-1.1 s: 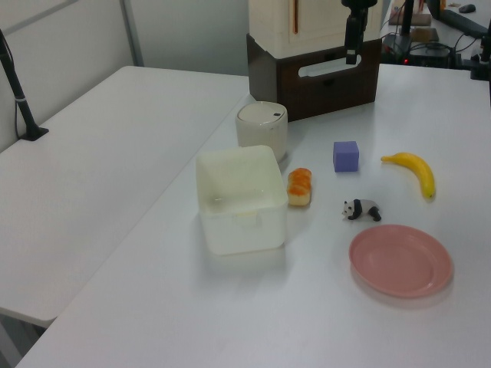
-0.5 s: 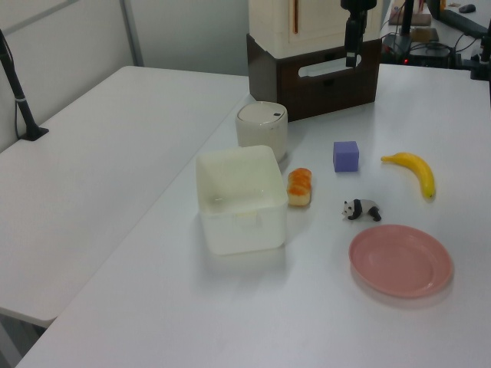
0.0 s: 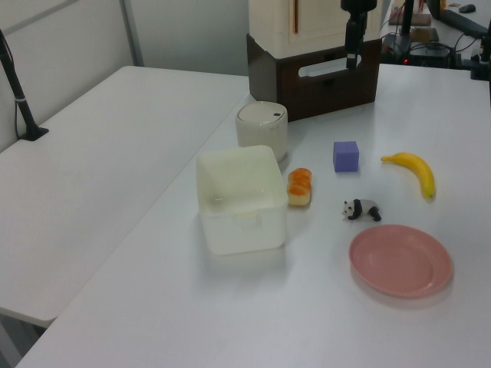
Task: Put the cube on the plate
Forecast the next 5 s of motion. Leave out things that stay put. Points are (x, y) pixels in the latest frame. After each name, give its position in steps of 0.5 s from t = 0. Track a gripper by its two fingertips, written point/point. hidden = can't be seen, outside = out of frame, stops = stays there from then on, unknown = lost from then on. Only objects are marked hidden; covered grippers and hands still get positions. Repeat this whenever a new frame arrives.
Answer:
purple cube: (346, 156) (346, 156) (346, 156) (346, 156) (345, 157) (337, 160) (342, 168) (352, 200) (381, 231) (405, 255) (407, 255)
gripper: (358, 53)/(352, 68) (360, 62)/(357, 77) (357, 86)/(358, 101) (355, 119)/(357, 136) (353, 144)/(355, 161) (340, 156)/(342, 167) (343, 160)/(349, 172) (347, 192)/(358, 205) (378, 223)/(394, 239) (382, 220)/(409, 246) (352, 164)/(368, 189)

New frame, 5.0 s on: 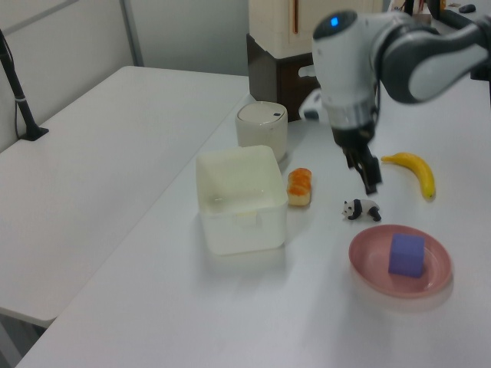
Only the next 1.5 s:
gripper: (354, 167)/(370, 193) (335, 98)/(336, 118) (346, 65)/(337, 82) (366, 46)/(355, 61)

